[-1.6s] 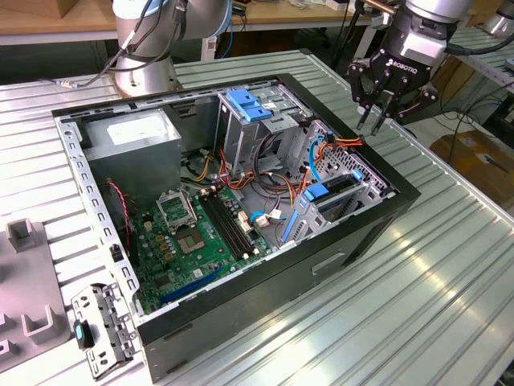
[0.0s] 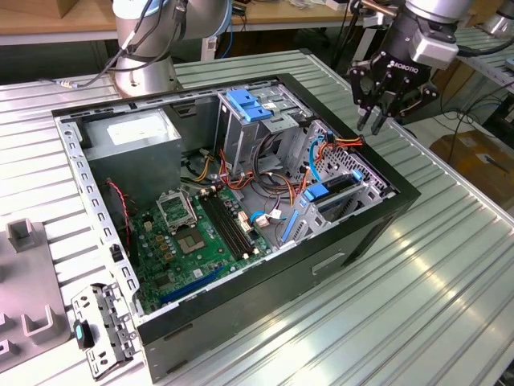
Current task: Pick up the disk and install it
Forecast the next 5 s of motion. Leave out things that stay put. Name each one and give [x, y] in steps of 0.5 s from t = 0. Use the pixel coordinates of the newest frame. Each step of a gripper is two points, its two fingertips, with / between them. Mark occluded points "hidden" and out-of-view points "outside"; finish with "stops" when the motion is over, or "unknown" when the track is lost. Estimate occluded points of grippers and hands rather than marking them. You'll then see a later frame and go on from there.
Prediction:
gripper: [362, 125]/[375, 129] [362, 126]/[375, 129] [361, 128]/[373, 130] [362, 132]/[375, 134] [365, 135]/[377, 137] [365, 136]/[378, 137] [365, 136]/[378, 137] [365, 136]/[378, 137] [361, 135]/[374, 136] [358, 136]/[371, 138] [362, 136]/[366, 137]

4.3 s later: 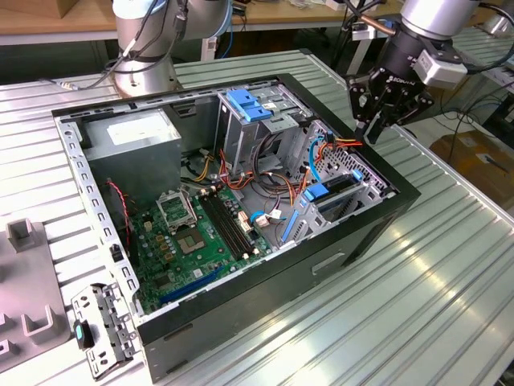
gripper: [359, 136]/[372, 137] [358, 137]/[369, 138] [363, 134]/[366, 135] [363, 134]/[366, 135] [360, 136]/[363, 136] stops

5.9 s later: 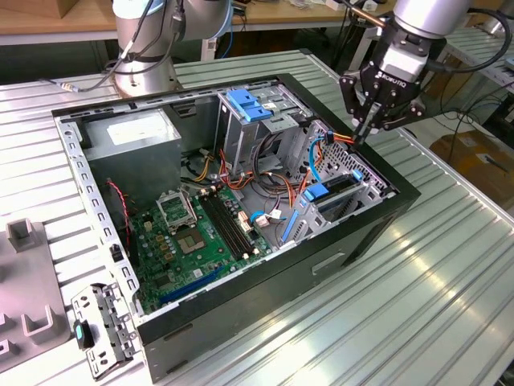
black SATA power connector: [355, 143] [354, 144] [353, 145] [350, 147] [349, 148] [348, 148] [348, 148] [347, 147] [345, 147] stops
gripper: [357, 137]/[361, 138] [356, 137]/[359, 139] [356, 138]/[359, 139] [352, 139]/[356, 141] [352, 139]/[355, 141] [352, 139]/[355, 142] [352, 140]/[355, 142] [351, 140]/[354, 142] [349, 140]/[352, 143] stops

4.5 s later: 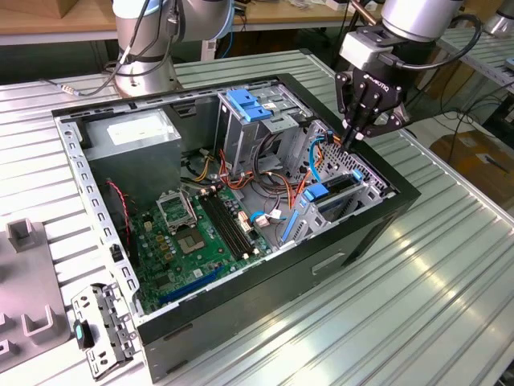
black SATA power connector: [343, 147] [342, 148] [341, 149] [342, 156] [343, 164] [343, 164] [343, 164] [343, 165] [344, 166] [343, 167] [341, 169]
gripper: [348, 142]/[351, 144] [348, 142]/[350, 145] [347, 143]/[350, 146] [343, 148]/[346, 151] [349, 157]/[351, 160] [349, 157]/[351, 160] [349, 157]/[352, 160] [349, 157]/[352, 160] [349, 157]/[352, 160] [348, 160]/[351, 162] [346, 163]/[349, 165]

